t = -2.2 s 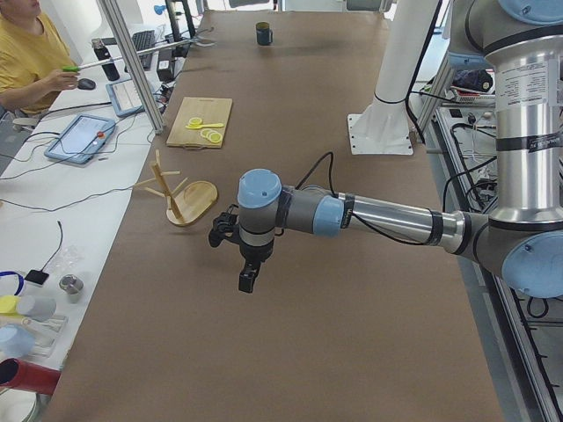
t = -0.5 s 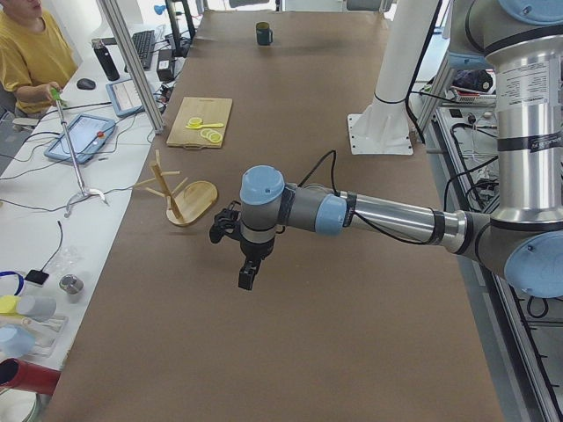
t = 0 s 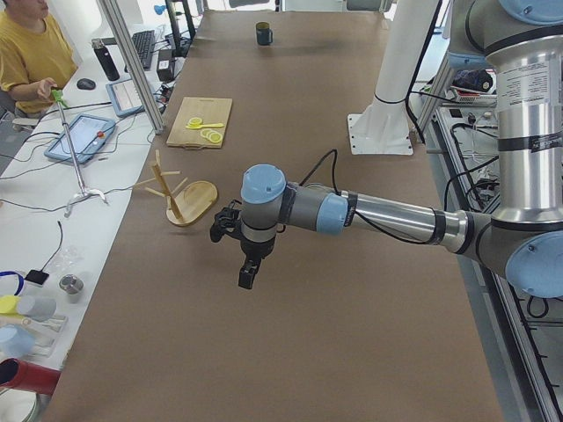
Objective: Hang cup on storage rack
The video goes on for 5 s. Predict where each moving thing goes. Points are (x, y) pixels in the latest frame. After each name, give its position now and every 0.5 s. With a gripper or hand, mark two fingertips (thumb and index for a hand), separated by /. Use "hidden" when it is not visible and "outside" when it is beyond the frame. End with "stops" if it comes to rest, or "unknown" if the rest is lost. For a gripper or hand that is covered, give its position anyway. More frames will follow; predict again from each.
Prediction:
dark blue cup: (264, 33) (264, 33) (264, 33) (264, 33) (264, 33) (264, 35) (263, 51) (262, 66) (264, 83) (277, 112) (284, 125)
hand on the left: (51, 84)/(58, 86) (57, 82)/(63, 85) (63, 79)/(68, 83) (67, 77)/(73, 82) stops
robot's right gripper: (277, 13)/(278, 6) (268, 18)/(267, 12) (258, 23)/(257, 16) (260, 26)/(259, 19) (264, 28)/(262, 22) (264, 31)/(263, 26) (261, 30)/(261, 30) (255, 45)/(255, 44) (264, 80)/(264, 79) (278, 107)/(278, 107) (286, 119)/(287, 118)

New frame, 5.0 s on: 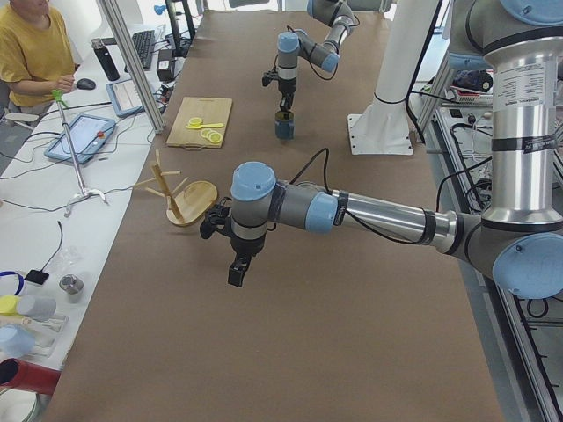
hand on the right: outside outside (74, 67)/(80, 68) (82, 56)/(88, 56) (98, 37)/(103, 35) (99, 29)/(105, 26) (80, 34)/(89, 35) (70, 37)/(81, 40) stops
robot's left gripper: (238, 283)/(251, 256) (239, 275)/(253, 248) (239, 255)/(252, 228) (234, 207)/(252, 187) (252, 147)/(269, 134) (277, 139)/(293, 129) (292, 142)/(306, 134) (291, 140)/(304, 132) (285, 140)/(298, 132) (285, 141)/(298, 133) (288, 138)/(301, 130)
robot's right gripper: (286, 119)/(287, 118) (286, 120)/(289, 115) (270, 96)/(277, 89) (257, 65)/(262, 57) (256, 33)/(259, 25) (258, 20)/(259, 13) stops

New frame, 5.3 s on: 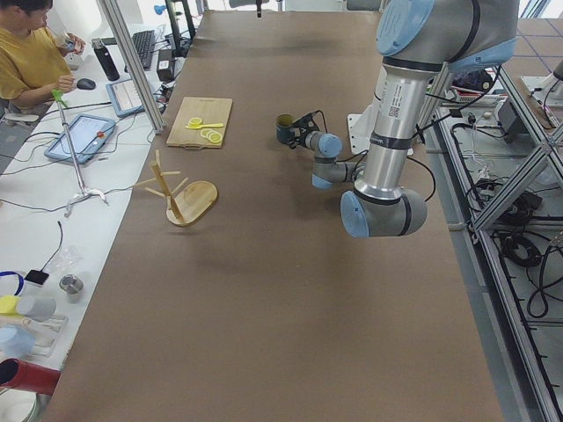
dark blue cup: (285, 129) (284, 125) (280, 120) (254, 115) (228, 111) (203, 116) (177, 121) (162, 127) (156, 132) (152, 137) (155, 142)
hand on the left: (68, 77)/(73, 82) (68, 77)/(73, 82) (68, 76)/(73, 80) (66, 61)/(71, 61) (64, 46)/(69, 42) stops
robot's left gripper: (289, 138)/(301, 131) (291, 137)/(298, 132) (289, 127)/(292, 124) (268, 119)/(271, 117) (242, 116)/(244, 112) (217, 116)/(218, 111) (189, 115)/(188, 110) (173, 118)/(169, 114) (166, 119)/(162, 116) (159, 128)/(154, 125) (164, 137)/(159, 135)

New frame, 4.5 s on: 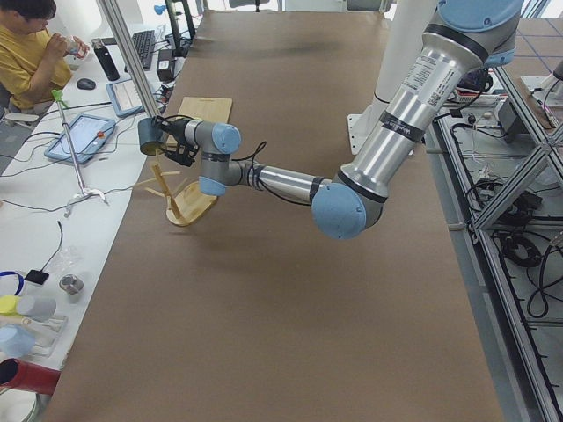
dark blue cup: (151, 136) (155, 142) (158, 147) (161, 152) (162, 154) (161, 157) (160, 159) stops
hand on the left: (65, 44)/(67, 39) (65, 44)/(67, 39) (65, 45)/(67, 40) (65, 45)/(68, 40) (65, 45)/(68, 40) (64, 44)/(66, 39) (64, 50)/(67, 46) (64, 59)/(69, 58) (65, 68)/(72, 71) (65, 73)/(71, 76) (64, 77)/(70, 81)
hand on the right: (76, 42)/(87, 48) (75, 42)/(86, 49) (75, 42)/(86, 49) (75, 42)/(85, 49) (75, 42)/(85, 49) (75, 42)/(85, 48) (82, 39)/(91, 43) (93, 33)/(100, 33) (104, 27)/(110, 23) outside outside
robot's left gripper: (159, 127)/(154, 125) (163, 136)/(159, 135) (168, 145)/(163, 143) (169, 146)/(165, 144) (169, 148)/(164, 146) (170, 152)/(166, 150) (181, 155)/(163, 150) (198, 158)/(177, 147) (195, 180)/(179, 158) (172, 219)/(168, 188) (152, 254)/(163, 225)

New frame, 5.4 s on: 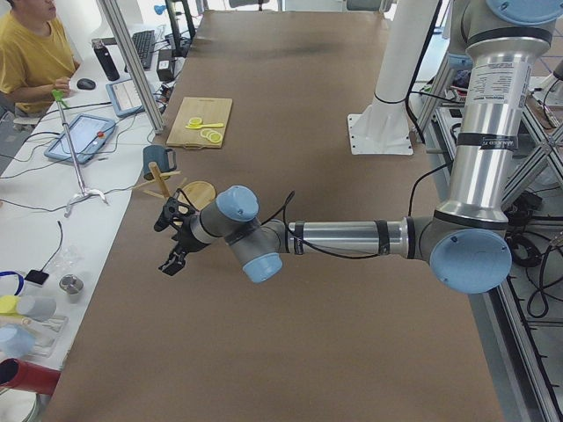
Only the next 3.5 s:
robot's left gripper: (163, 268)/(175, 240) (198, 263)/(207, 235) (239, 269)/(246, 240) (265, 282)/(272, 253) (274, 289)/(281, 260) (271, 286)/(278, 258) (264, 270)/(273, 243) (265, 278)/(273, 249)

